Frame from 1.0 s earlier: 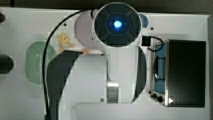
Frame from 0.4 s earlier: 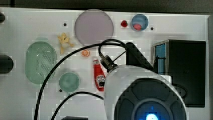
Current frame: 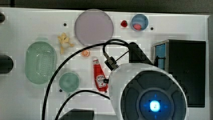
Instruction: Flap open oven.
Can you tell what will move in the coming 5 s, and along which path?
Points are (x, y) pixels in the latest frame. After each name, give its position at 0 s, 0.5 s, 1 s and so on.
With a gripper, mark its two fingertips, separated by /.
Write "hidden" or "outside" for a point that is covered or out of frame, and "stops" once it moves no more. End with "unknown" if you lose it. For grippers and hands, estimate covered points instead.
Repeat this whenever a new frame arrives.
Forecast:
blue oven door with black handle: (159, 69) (159, 69) (159, 69) (159, 69) (159, 69) (159, 69) (159, 69) (159, 69) (154, 68) (147, 68) (142, 68)
gripper: (125, 82)/(115, 69) (127, 83)/(122, 76) (136, 77)/(131, 72) (159, 77)/(152, 75) (169, 75)/(163, 74) (167, 77)/(162, 76) (165, 74)/(160, 73) (164, 72)/(158, 72) (155, 69)/(150, 69) (138, 67)/(133, 68) (132, 68)/(128, 69)

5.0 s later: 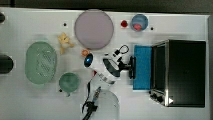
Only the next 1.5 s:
gripper: (132, 68)/(128, 69) (129, 69)/(126, 69) (128, 68)/(124, 68) (117, 56)/(113, 53)

